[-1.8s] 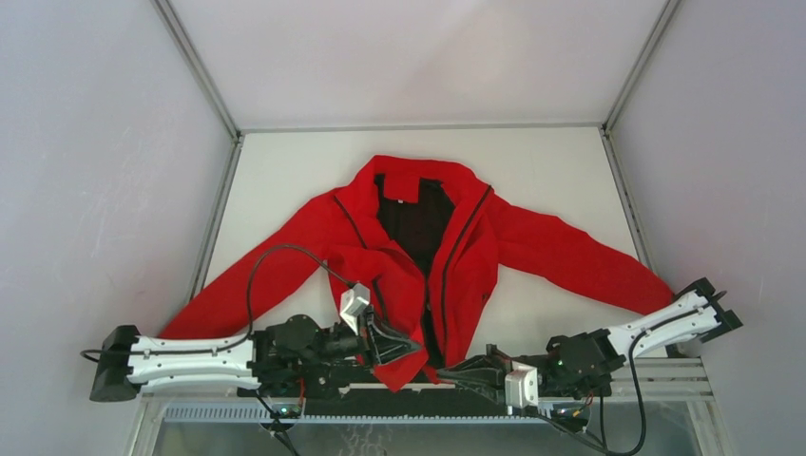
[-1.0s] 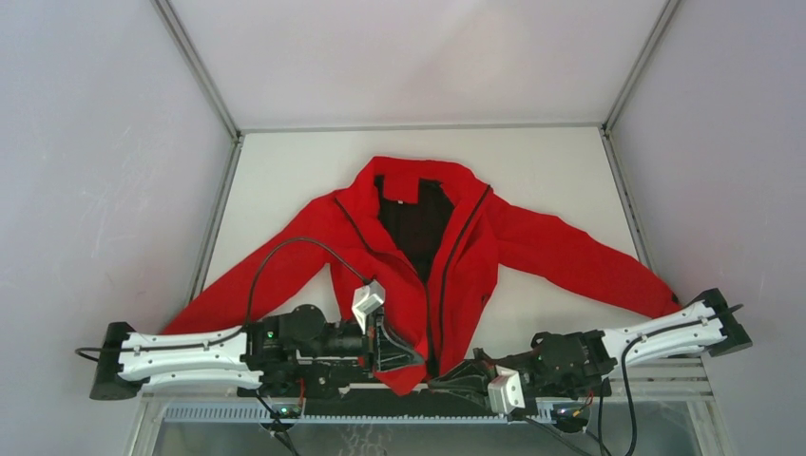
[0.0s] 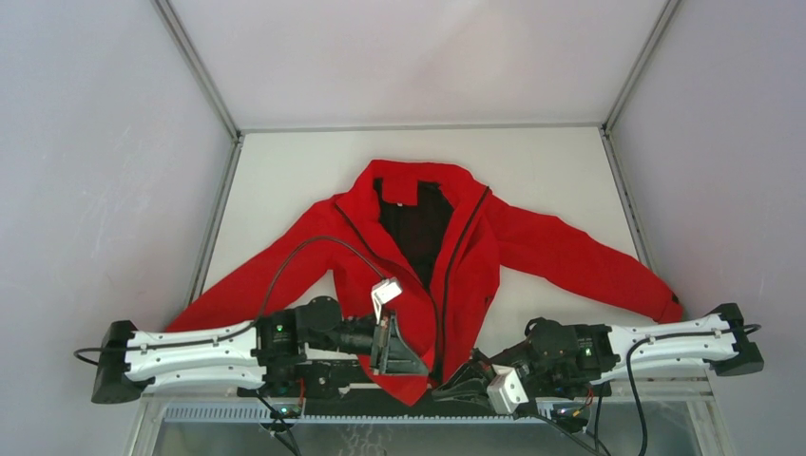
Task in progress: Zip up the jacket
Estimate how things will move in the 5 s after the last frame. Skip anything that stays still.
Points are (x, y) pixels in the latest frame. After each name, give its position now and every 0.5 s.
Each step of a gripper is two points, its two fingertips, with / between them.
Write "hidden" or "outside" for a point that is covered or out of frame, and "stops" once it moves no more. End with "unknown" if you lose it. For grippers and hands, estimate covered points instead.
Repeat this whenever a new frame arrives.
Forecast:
red jacket: (422, 266) (422, 266) (422, 266) (422, 266) (422, 266) (422, 266) (422, 266) (419, 264) (416, 260) (414, 250) (414, 246)
robot's left gripper: (428, 370)/(428, 370) (431, 374)/(431, 374) (431, 375)/(431, 375) (428, 375)/(428, 375) (427, 375)/(427, 375) (427, 375)/(427, 375) (426, 376)/(426, 376) (423, 375)/(423, 375) (393, 297)/(393, 297) (311, 125)/(311, 125) (379, 327)/(379, 327)
robot's right gripper: (432, 396)/(432, 396) (432, 395)/(432, 395) (432, 393)/(432, 393) (431, 390)/(431, 390) (428, 391)/(428, 391) (427, 388)/(427, 388) (426, 381)/(426, 381) (425, 368)/(425, 368) (447, 246)/(447, 246) (518, 84)/(518, 84) (435, 326)/(435, 326)

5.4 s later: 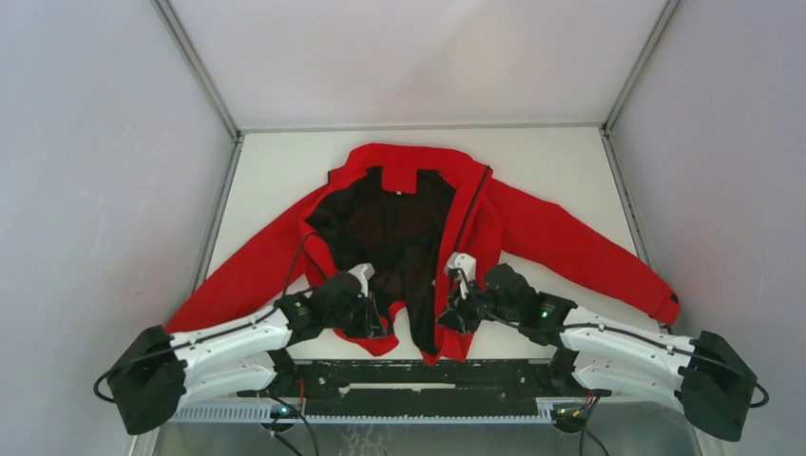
red jacket: (417, 246) (417, 247) (416, 236) (417, 198) (417, 195) (417, 195) (417, 195) (415, 197) stops
robot's left gripper: (383, 333)/(385, 333) (340, 253)/(370, 250) (332, 289)/(363, 278) (335, 221)/(362, 207) (337, 220)/(369, 212) (333, 294)/(355, 278) (350, 279)/(358, 270) (330, 237)/(330, 237) (282, 261)/(282, 261) (359, 281)/(359, 281) (406, 295)/(421, 306)
robot's right gripper: (437, 319)/(441, 312) (462, 249)/(478, 244) (444, 268)/(459, 267) (459, 192)/(471, 196) (433, 215)/(450, 214) (442, 291)/(459, 286) (456, 291)/(473, 287) (460, 290)/(477, 286) (460, 292)/(477, 286) (445, 284)/(460, 278) (469, 299)/(487, 294)

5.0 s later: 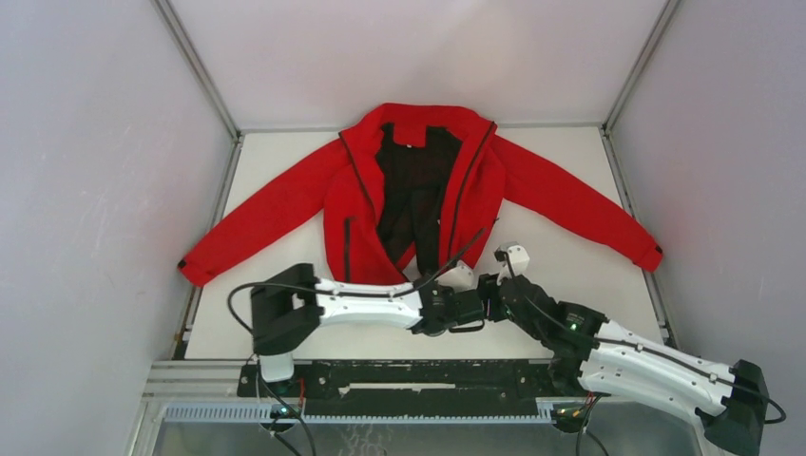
red jacket: (417, 203) (417, 204) (417, 204) (417, 203) (419, 202) (425, 208) (423, 212) (421, 215) stops
robot's left gripper: (408, 297)/(420, 307) (376, 279)/(399, 284) (387, 301)/(406, 304) (388, 299)/(405, 301) (386, 299)/(403, 299) (378, 303)/(395, 303) (368, 308)/(386, 308) (364, 310)/(381, 311) (361, 312)/(378, 313) (356, 314)/(374, 315) (355, 315)/(373, 316)
robot's right gripper: (469, 298)/(487, 293) (449, 305)/(466, 301) (436, 297)/(453, 297) (443, 282)/(443, 282) (546, 229)/(546, 229) (608, 223)/(608, 223) (494, 260)/(494, 260) (431, 312)/(431, 312) (416, 299)/(427, 294) (424, 319)/(438, 314) (410, 325)/(426, 320)

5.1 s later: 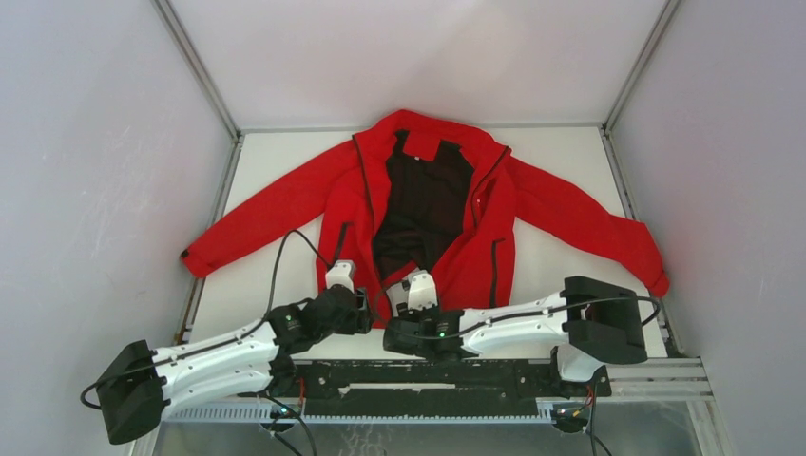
robot's right gripper: (411, 327)/(427, 322) (422, 332)/(438, 327) (430, 333)/(448, 330) (435, 334)/(453, 331) (433, 336)/(453, 334) (433, 337)/(455, 334) (434, 335)/(455, 333) (440, 333)/(451, 331) (442, 330)/(442, 330) (444, 335)/(444, 335) (457, 333)/(457, 333)

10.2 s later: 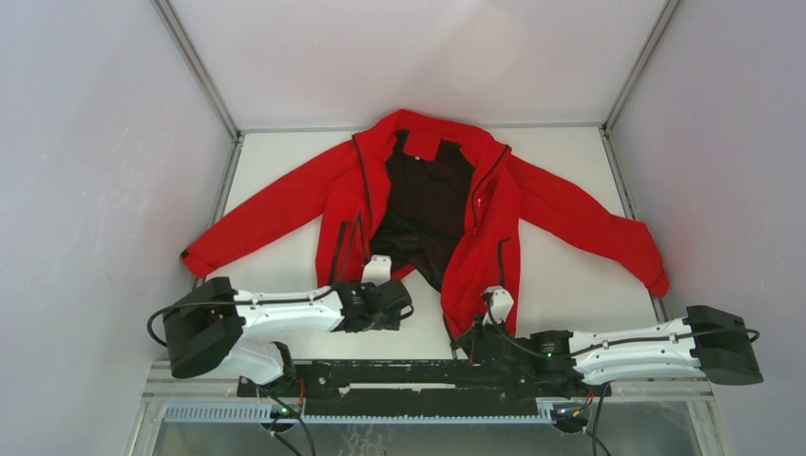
robot's left gripper: (362, 316)/(391, 319) (379, 313)/(382, 313) (385, 317)/(385, 317) (384, 310)/(384, 310) (382, 285)/(382, 285) (382, 276)/(382, 276) (383, 272)/(383, 272) (381, 275)/(381, 275) (374, 274)/(374, 274) stops
robot's right gripper: (460, 339)/(460, 339) (461, 339)/(461, 339) (459, 339)/(459, 339) (430, 328)/(430, 328) (408, 311)/(408, 311) (401, 295)/(401, 295) (402, 279)/(402, 279) (399, 275)/(399, 275) (392, 278)/(392, 278) stops

